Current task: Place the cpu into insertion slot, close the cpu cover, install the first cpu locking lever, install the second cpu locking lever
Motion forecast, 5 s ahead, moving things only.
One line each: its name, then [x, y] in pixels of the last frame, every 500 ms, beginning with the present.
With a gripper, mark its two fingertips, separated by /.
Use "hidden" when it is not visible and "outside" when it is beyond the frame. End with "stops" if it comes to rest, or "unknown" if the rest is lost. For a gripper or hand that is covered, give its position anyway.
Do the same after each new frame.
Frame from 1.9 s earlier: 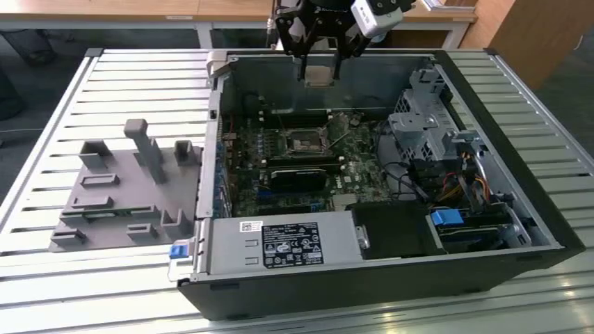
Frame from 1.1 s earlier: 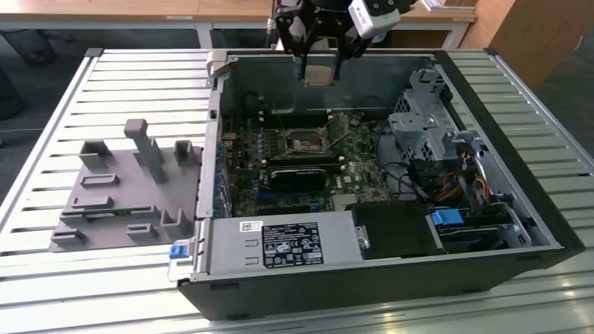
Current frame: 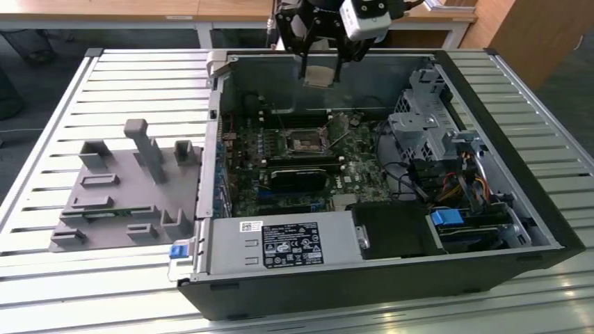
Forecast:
gripper: [334, 80]/[306, 76] [335, 81]/[307, 75] [336, 82]/[308, 75] [336, 83]/[309, 75] [336, 84]/[310, 75] [337, 85]/[311, 74] [337, 86]/[313, 74] [337, 87]/[314, 74] stops

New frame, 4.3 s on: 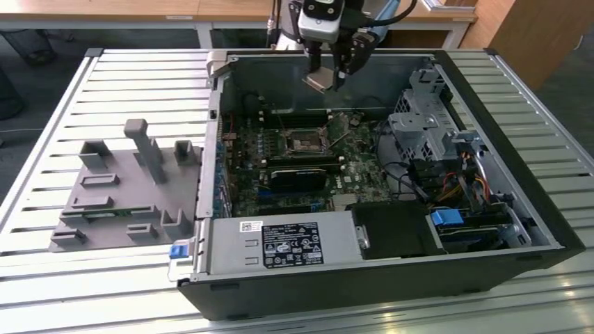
square silver CPU: [321, 80] [322, 80] [322, 81] [322, 82] [322, 83] [322, 84] [322, 85] [322, 87] [322, 89] [321, 93] [320, 96]
gripper: [337, 88]/[316, 74] [337, 90]/[318, 75] [337, 91]/[319, 75] [336, 93]/[321, 76] [336, 94]/[322, 77] [335, 95]/[323, 78] [334, 97]/[323, 79] [334, 99]/[324, 81] [332, 102]/[324, 84] [329, 104]/[322, 87] [327, 108]/[321, 90]

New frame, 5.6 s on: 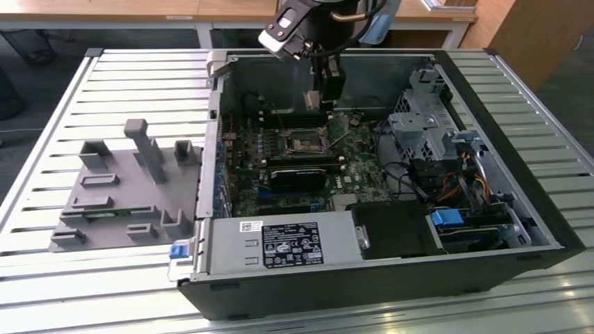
square silver CPU: [319, 100] [319, 103] [317, 107] [317, 111] [315, 113] [313, 115] [312, 117] [310, 119] [309, 123] [308, 126] [307, 128]
gripper: [326, 112]/[321, 94] [325, 115]/[320, 97] [325, 118]/[320, 101] [324, 122]/[319, 104] [322, 126]/[317, 109] [318, 128]/[313, 111] [316, 130]/[311, 112] [315, 132]/[311, 115] [314, 136]/[309, 119] [312, 139]/[309, 122] [312, 141]/[308, 124]

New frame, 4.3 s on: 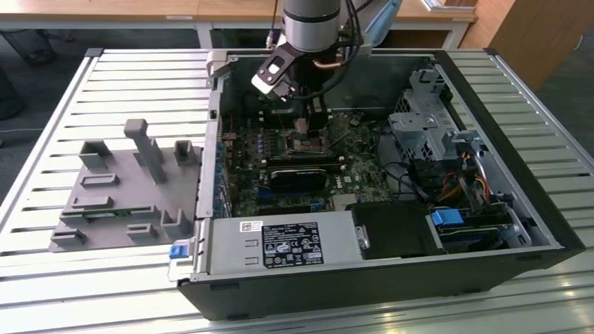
square silver CPU: [308, 125] [308, 127] [307, 129] [307, 130] [307, 132] [306, 135] [306, 137] stops
gripper: [313, 138]/[309, 121] [312, 140]/[308, 124] [312, 142]/[308, 125] [311, 143]/[308, 126] [310, 145]/[307, 128] [310, 147]/[307, 131] stops

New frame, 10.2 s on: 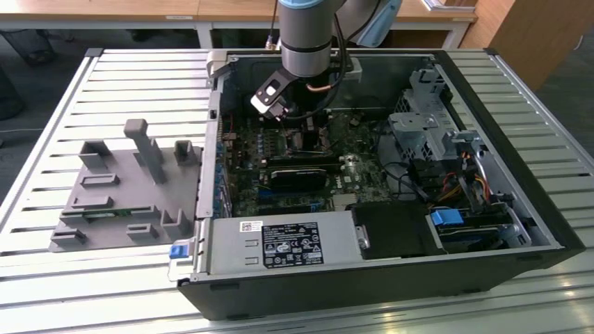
gripper: [308, 152]/[306, 136] [308, 153]/[306, 137] [308, 153]/[306, 137] [308, 154]/[305, 135] [308, 152]/[305, 133] [308, 149]/[306, 130] [308, 145]/[306, 132] [307, 141]/[306, 135] [307, 138]/[307, 138] stops

